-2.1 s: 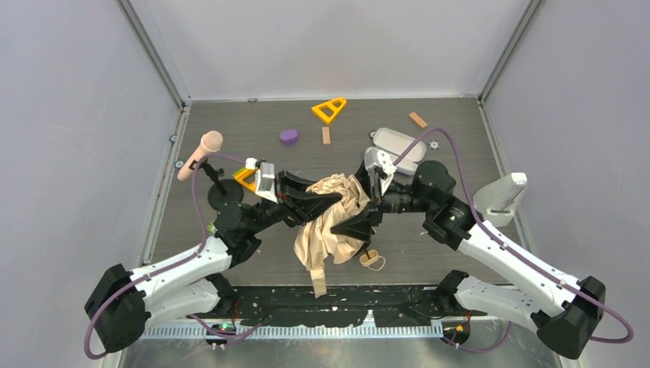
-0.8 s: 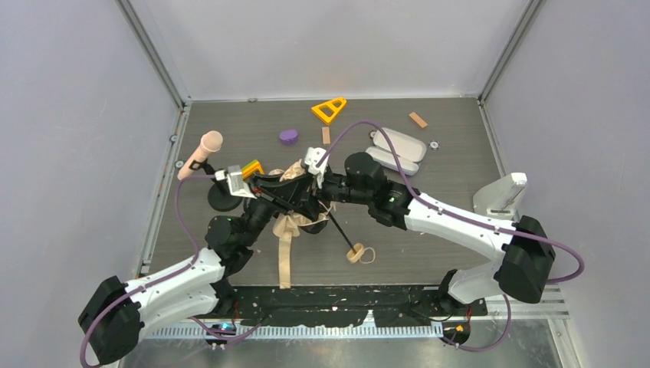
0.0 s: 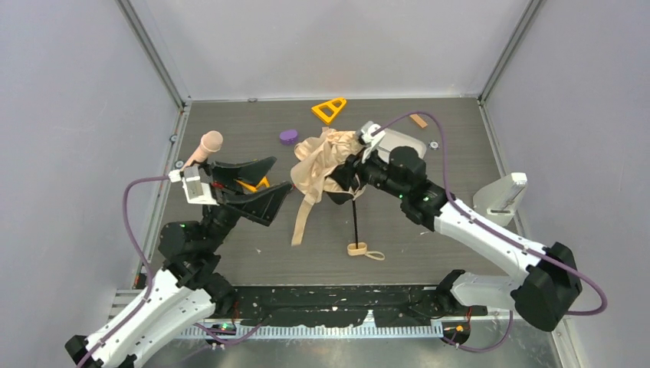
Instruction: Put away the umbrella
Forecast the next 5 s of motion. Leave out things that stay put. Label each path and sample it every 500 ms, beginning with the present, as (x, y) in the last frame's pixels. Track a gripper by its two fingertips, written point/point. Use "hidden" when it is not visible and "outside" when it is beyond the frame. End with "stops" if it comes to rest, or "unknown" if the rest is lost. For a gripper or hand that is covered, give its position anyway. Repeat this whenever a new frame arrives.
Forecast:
beige folding umbrella: (329, 176) (343, 174) (343, 179) (344, 182) (345, 187) (351, 194) (355, 202) (354, 217) (352, 234) (347, 237) (342, 237)
robot's left gripper: (276, 157)/(291, 180) (302, 190)/(313, 215) (320, 214)/(318, 234) (317, 237)/(316, 238) (292, 213)/(292, 214) (290, 204)/(290, 205) (299, 195)/(299, 196) (290, 215)/(302, 249) (293, 196)/(304, 229) (317, 184)/(321, 211) (340, 184)/(347, 208)
robot's right gripper: (326, 173)/(336, 163) (341, 168)/(348, 157) (343, 178)/(347, 165) (346, 180)/(351, 167) (349, 184)/(355, 173) (350, 193)/(356, 180) (353, 213)/(355, 200) (356, 224)/(360, 214) (355, 240)/(353, 227) (349, 238)/(345, 224) (345, 238)/(342, 224)

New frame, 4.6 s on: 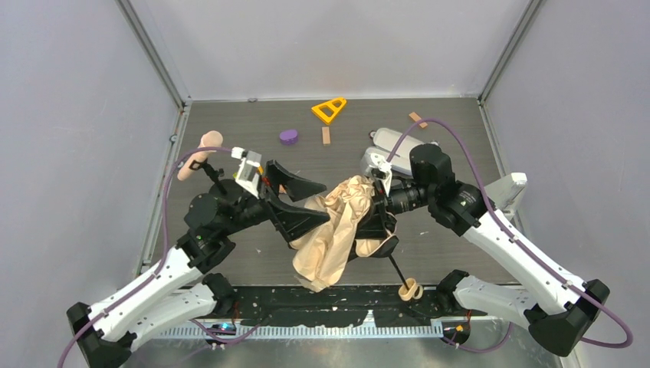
beige folding umbrella: (345, 235) (340, 238) (341, 238) (343, 240) (341, 243) (334, 241) (322, 233) (308, 216) (303, 205) (331, 194) (337, 212)
robot's left gripper: (325, 186)/(328, 213) (345, 183)/(352, 207) (357, 187)/(362, 211) (359, 198)/(360, 201) (355, 205)/(356, 210) (336, 195)/(338, 199) (328, 191)/(330, 194) (305, 181)/(308, 183) (298, 178)/(302, 180) (272, 163)/(287, 181) (320, 179)/(329, 205)
robot's right gripper: (347, 237)/(344, 223) (345, 239)/(341, 224) (344, 238)/(342, 224) (347, 239)/(345, 225) (340, 246)/(339, 218) (328, 241)/(333, 211) (314, 236)/(321, 205) (291, 218)/(306, 188) (292, 200)/(301, 187) (333, 185)/(341, 174) (333, 214)/(333, 203)

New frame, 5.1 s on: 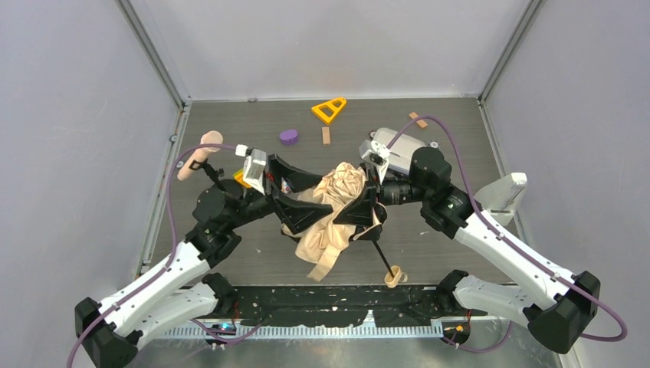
beige folding umbrella: (337, 221) (335, 232) (335, 233) (330, 235) (324, 238) (310, 230) (300, 216) (307, 212) (327, 215) (347, 218) (347, 215)
robot's left gripper: (325, 177)/(332, 206) (348, 181)/(347, 213) (354, 191)/(354, 197) (341, 190)/(343, 196) (335, 188)/(336, 194) (317, 181)/(318, 187) (300, 166)/(302, 170) (293, 164)/(299, 175) (290, 156)/(298, 185) (333, 180)/(331, 203) (351, 181)/(352, 200)
robot's right gripper: (334, 220)/(332, 208) (334, 234)/(330, 222) (336, 235)/(331, 224) (324, 243)/(325, 210) (315, 242)/(314, 206) (290, 232)/(295, 200) (278, 208)/(289, 187) (291, 200)/(300, 188) (339, 208)/(344, 193) (343, 218)/(346, 202) (335, 211)/(340, 196)

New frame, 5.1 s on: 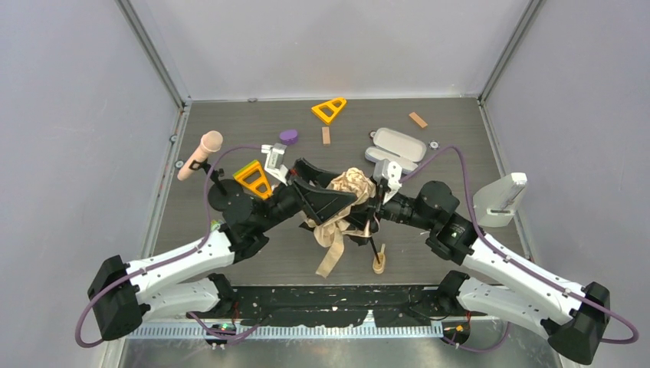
beige folding umbrella: (344, 213) (343, 212) (335, 217) (320, 215) (309, 207) (328, 188) (351, 184) (355, 194) (355, 198) stops
robot's left gripper: (354, 179)/(356, 195) (354, 177)/(355, 179) (344, 177)/(344, 180) (327, 168)/(327, 171) (303, 161)/(304, 162) (302, 166)/(303, 175) (312, 194)/(320, 228) (334, 231)/(332, 259) (342, 247)/(340, 255) (324, 234)/(324, 235) (307, 216)/(307, 218)
robot's right gripper: (333, 209)/(337, 194) (334, 208)/(339, 193) (321, 222)/(328, 194) (295, 211)/(312, 181) (283, 198)/(296, 185) (322, 167)/(336, 159) (340, 186)/(350, 176) (339, 197)/(344, 186) (339, 200)/(343, 188) (344, 198)/(351, 188) (347, 206)/(355, 195)

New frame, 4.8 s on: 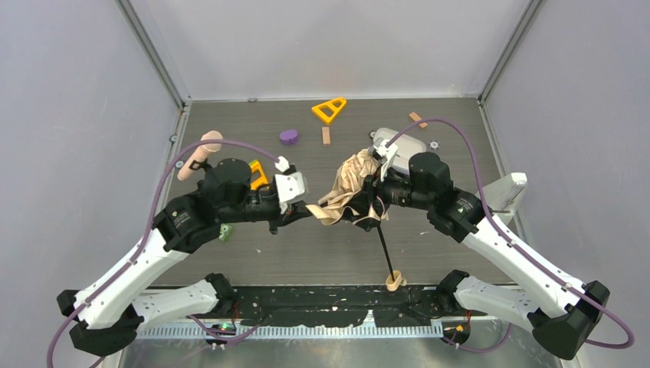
beige folding umbrella: (356, 197) (358, 212) (359, 227) (354, 237) (346, 239) (344, 240) (341, 242) (334, 243) (322, 242) (310, 234) (305, 233)
robot's left gripper: (313, 212)/(314, 213) (302, 217)/(302, 218) (309, 217)/(320, 242) (293, 215)/(307, 239) (321, 206)/(331, 212) (331, 212)/(335, 216) (334, 217)/(334, 217) (323, 215)/(324, 216) (314, 210)/(315, 211) (304, 206)/(305, 206) (290, 203)/(291, 203)
robot's right gripper: (345, 204)/(353, 194) (347, 214)/(353, 203) (348, 234)/(352, 224) (342, 248)/(347, 240) (334, 253)/(338, 243) (333, 249)/(337, 239) (335, 247)/(342, 235) (321, 253)/(332, 230) (311, 249)/(327, 222) (299, 235)/(321, 213) (298, 220)/(316, 207)

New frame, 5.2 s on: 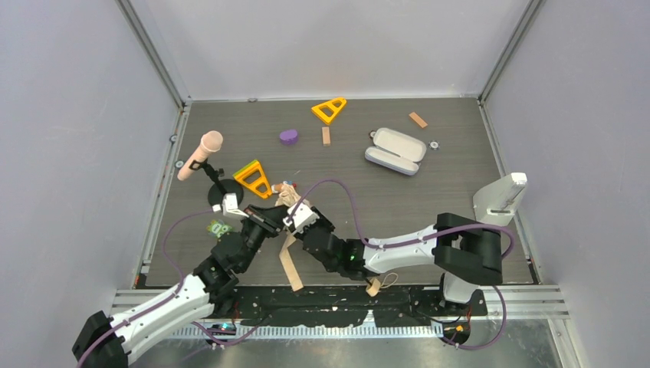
beige folding umbrella: (303, 233) (327, 211) (337, 215) (336, 222) (337, 228) (337, 233) (329, 236) (316, 235) (296, 227) (288, 226) (290, 229)
robot's left gripper: (290, 203)/(291, 202) (280, 192)/(286, 197) (303, 195)/(314, 213) (315, 196)/(325, 213) (302, 197)/(315, 210) (311, 200)/(321, 211) (327, 205)/(328, 209) (313, 201)/(315, 205) (289, 194)/(293, 193) (276, 193)/(281, 190) (280, 196)/(288, 200)
robot's right gripper: (303, 218)/(313, 210) (324, 207)/(334, 198) (326, 228)/(329, 218) (325, 236)/(326, 226) (327, 243)/(328, 233) (328, 246)/(328, 236) (325, 247)/(325, 237) (305, 244)/(312, 225) (281, 226)/(296, 203) (275, 222)/(287, 206) (288, 216)/(298, 204)

